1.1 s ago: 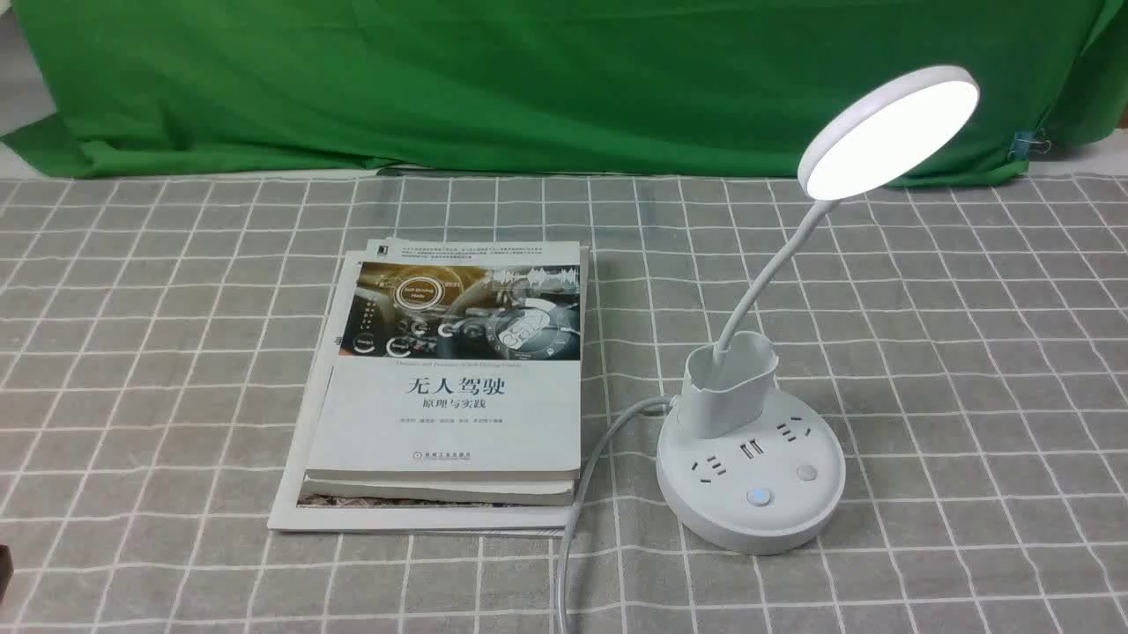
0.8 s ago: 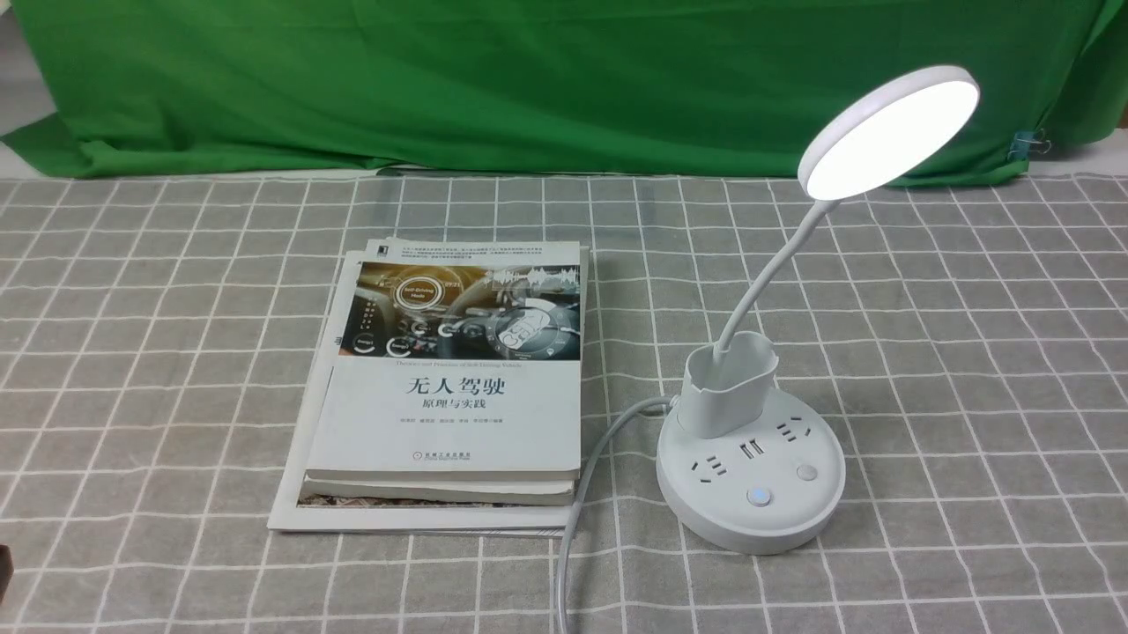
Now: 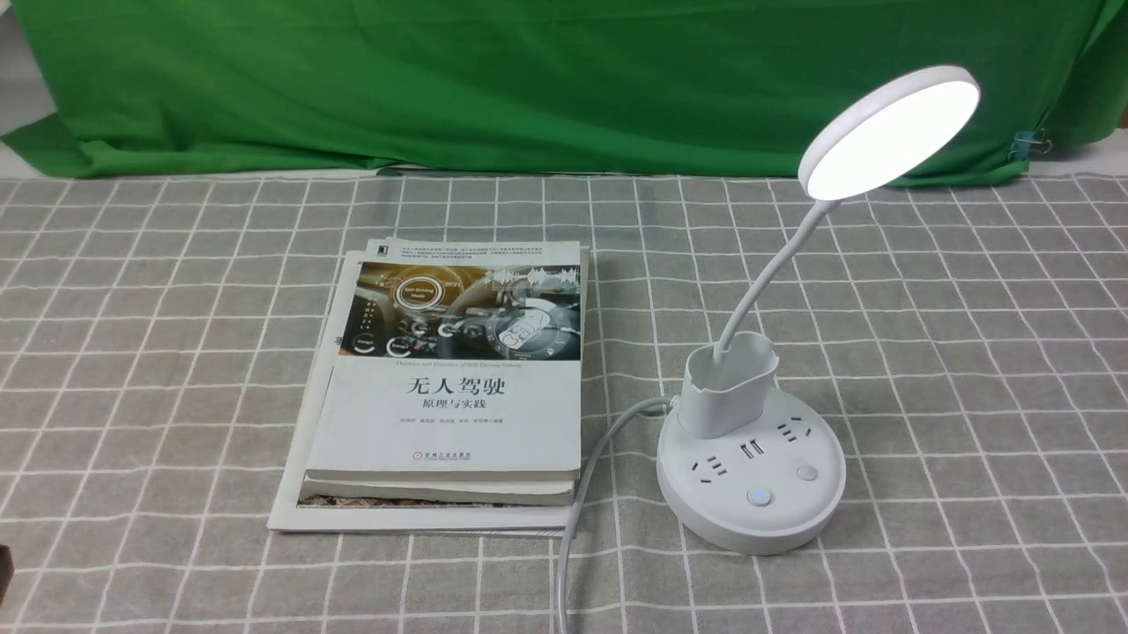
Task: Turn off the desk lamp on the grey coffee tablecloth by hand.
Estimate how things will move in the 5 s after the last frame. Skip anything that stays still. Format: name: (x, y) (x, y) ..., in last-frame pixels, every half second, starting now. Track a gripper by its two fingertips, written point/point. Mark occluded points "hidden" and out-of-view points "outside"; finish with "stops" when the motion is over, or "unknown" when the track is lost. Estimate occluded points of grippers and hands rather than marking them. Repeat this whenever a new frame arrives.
robot's right gripper: outside outside outside (1057, 498)/(1063, 498) (882, 488)/(886, 487) (812, 444)/(817, 442) (805, 457)/(809, 455) (798, 460)/(803, 458) (806, 436)/(811, 434) (800, 459)/(805, 457) (807, 443)/(812, 441)

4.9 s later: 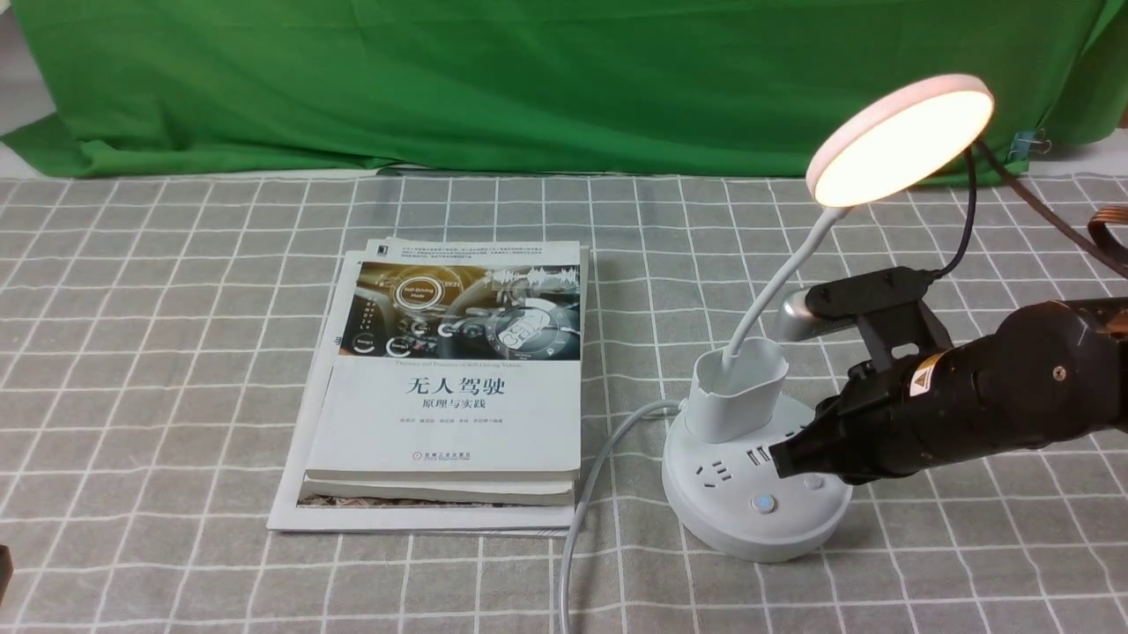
robot's right gripper: (806, 449)/(811, 447) (806, 465)/(811, 464) (814, 474)/(819, 473) (844, 432)/(848, 431) (821, 473)/(825, 471) (876, 442)/(880, 441) outside outside outside outside outside

